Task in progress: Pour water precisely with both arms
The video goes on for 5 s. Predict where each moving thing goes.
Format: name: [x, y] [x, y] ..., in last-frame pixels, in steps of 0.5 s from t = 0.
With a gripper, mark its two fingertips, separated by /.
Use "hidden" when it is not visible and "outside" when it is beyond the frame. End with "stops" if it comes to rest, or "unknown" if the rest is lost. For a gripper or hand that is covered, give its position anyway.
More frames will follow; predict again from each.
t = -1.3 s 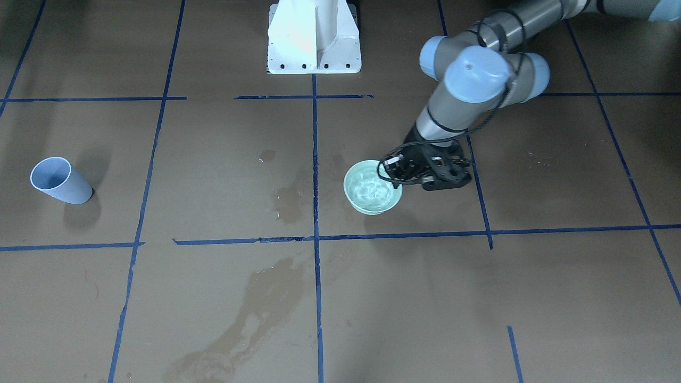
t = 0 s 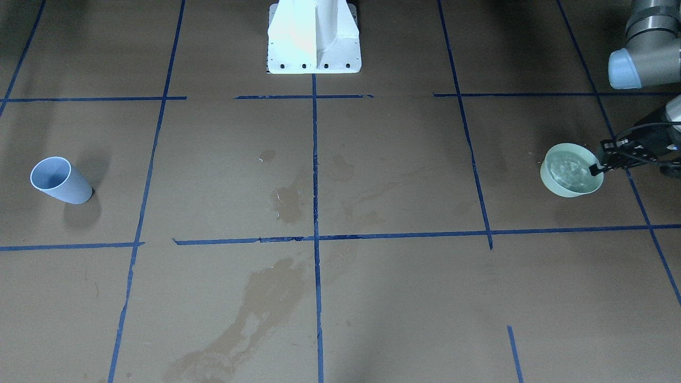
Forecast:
pale green bowl: [571, 171] [575, 174] [579, 177] [576, 178] [562, 175] stops
robot's left gripper: [591, 174]/[590, 173] [609, 172]/[608, 172] [609, 179]/[608, 179] [592, 179]/[592, 178] [578, 176]/[577, 176] [580, 179]/[570, 177] [605, 182]/[576, 175] [660, 179]/[624, 170] outside outside outside

